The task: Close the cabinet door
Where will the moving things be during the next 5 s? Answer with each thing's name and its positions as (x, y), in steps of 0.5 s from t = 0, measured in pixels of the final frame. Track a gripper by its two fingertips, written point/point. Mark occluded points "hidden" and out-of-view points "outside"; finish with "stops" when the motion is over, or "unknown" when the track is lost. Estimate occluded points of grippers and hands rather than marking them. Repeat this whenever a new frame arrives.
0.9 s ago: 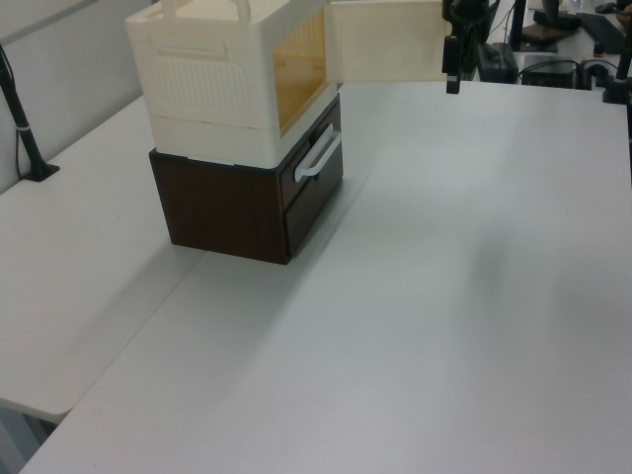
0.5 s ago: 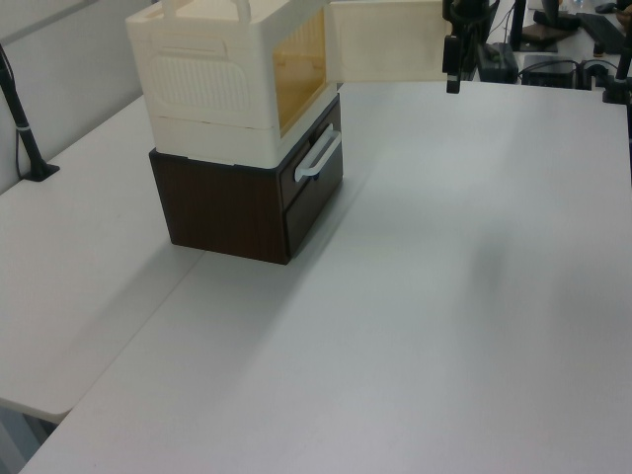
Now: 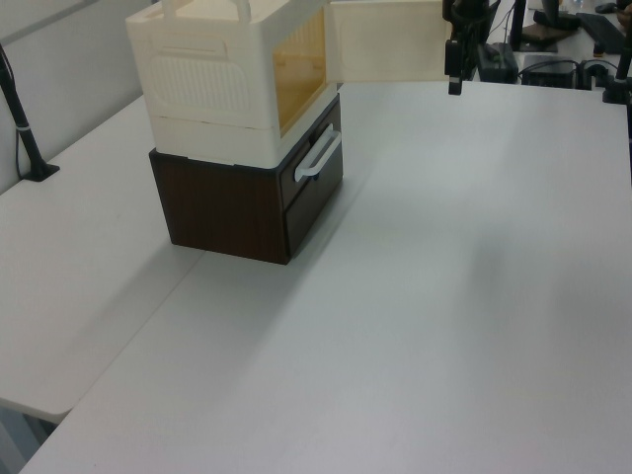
cream cabinet door with orange handle: (394, 40) (394, 40) (394, 40) (394, 40) (394, 40) (390, 50) (336, 69) (310, 70) (302, 68) stops
gripper: (466, 75)/(457, 91) (460, 82)/(460, 83) (448, 14)/(448, 14) outside outside (408, 11)/(407, 11) (345, 30)/(345, 30) (326, 29)/(326, 29) (317, 21)/(316, 21) (327, 39)/(327, 39) (398, 69)/(398, 69)

